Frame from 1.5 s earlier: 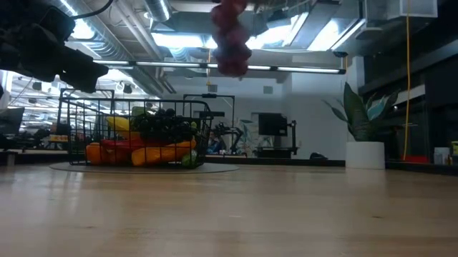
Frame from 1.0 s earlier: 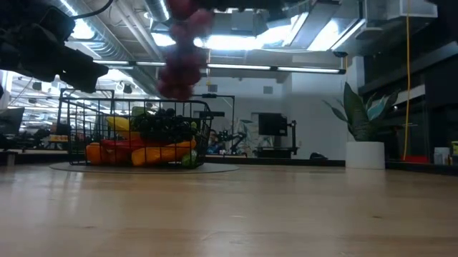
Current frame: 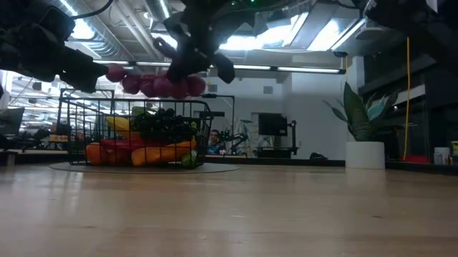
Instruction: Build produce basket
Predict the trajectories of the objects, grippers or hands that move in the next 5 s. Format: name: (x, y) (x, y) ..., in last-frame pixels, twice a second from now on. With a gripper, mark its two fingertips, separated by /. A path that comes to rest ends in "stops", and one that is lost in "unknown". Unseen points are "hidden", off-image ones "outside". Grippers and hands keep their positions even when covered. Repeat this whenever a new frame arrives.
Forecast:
red grape bunch: (157, 83) (152, 92) (147, 101) (144, 109) (146, 110) (146, 111) (144, 112) (141, 114) stops
robot's right gripper: (168, 79)/(167, 78) (175, 90)/(173, 88) (174, 113)/(170, 110) (177, 110)/(172, 107) (176, 106)/(171, 103) (183, 104)/(179, 100) (186, 111)/(177, 99) (192, 103)/(184, 90) (209, 72)/(205, 60) (251, 78)/(250, 70) (261, 99)/(261, 96)

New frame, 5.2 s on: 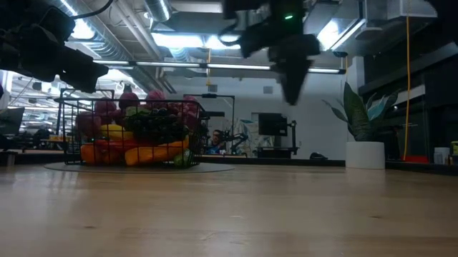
robot's right gripper: (287, 112)/(284, 108) (338, 96)/(332, 98) (354, 58)/(346, 74) (360, 65)/(352, 78) (378, 36)/(365, 51) (385, 49)/(368, 62) (390, 49)/(370, 62) (401, 47)/(376, 62) stops

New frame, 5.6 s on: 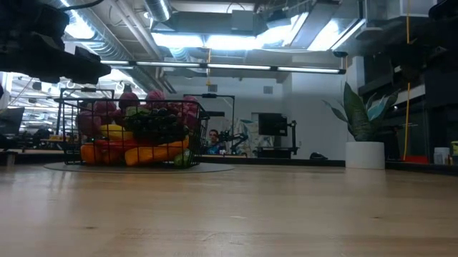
robot's left gripper: (109, 71)/(96, 68) (114, 74)/(104, 71) (118, 76)/(110, 72) (116, 79)/(106, 74) stops
robot's right gripper: (400, 49)/(375, 63) (400, 50)/(375, 62) (400, 51)/(375, 62) (398, 51)/(373, 63) (376, 60)/(360, 70) (372, 68)/(355, 76) (382, 68)/(360, 75) stops

